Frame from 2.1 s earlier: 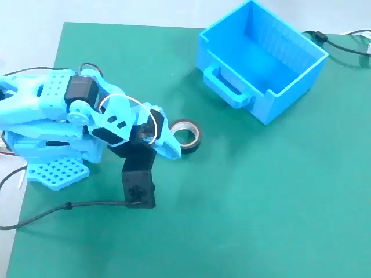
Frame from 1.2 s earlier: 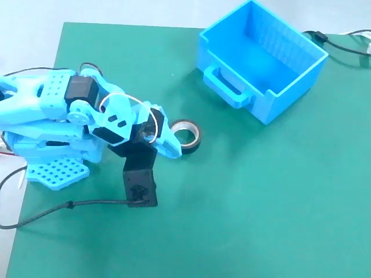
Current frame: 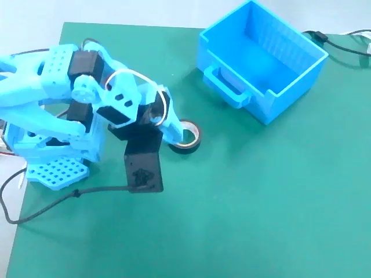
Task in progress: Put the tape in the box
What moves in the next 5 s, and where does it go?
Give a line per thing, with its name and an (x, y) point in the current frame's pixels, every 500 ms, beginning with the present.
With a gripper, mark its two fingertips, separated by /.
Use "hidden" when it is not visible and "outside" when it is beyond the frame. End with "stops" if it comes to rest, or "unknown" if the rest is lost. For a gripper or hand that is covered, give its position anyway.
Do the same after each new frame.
black tape roll: (185, 137) (185, 137) (185, 137) (185, 137) (185, 137) (183, 136) (181, 135) (179, 134) (179, 134) (180, 134) (207, 102)
gripper: (178, 141)/(178, 141) (161, 129)/(161, 129) (156, 130)/(169, 127) (162, 134)/(182, 129) (160, 137)/(179, 132) (160, 142)/(177, 138) (159, 142)/(176, 139) (160, 141)/(162, 141) (161, 141)/(162, 141) (162, 142)/(164, 142) (180, 119)/(182, 119)

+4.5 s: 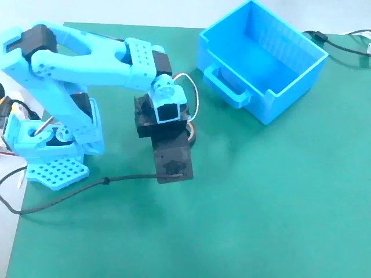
black tape roll: (180, 134) (207, 102) (235, 67) (257, 44) (263, 50) (264, 53) (267, 49) (268, 49) hidden hidden (267, 71)
gripper: (162, 142)/(164, 142) (180, 119)/(182, 119) (219, 81)/(220, 81) (242, 56)/(243, 56) (253, 59)/(254, 58) (257, 63)/(258, 62) (254, 60)/(256, 59) (255, 60)/(257, 59) (256, 58)/(278, 42) (258, 55)/(280, 38) (256, 49)/(280, 33)

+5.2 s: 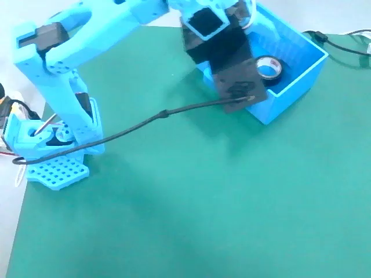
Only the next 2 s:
gripper: (245, 59)/(270, 44) (197, 80)/(221, 65) (186, 134)/(207, 126) (175, 155)/(194, 151) (173, 164)/(186, 162)

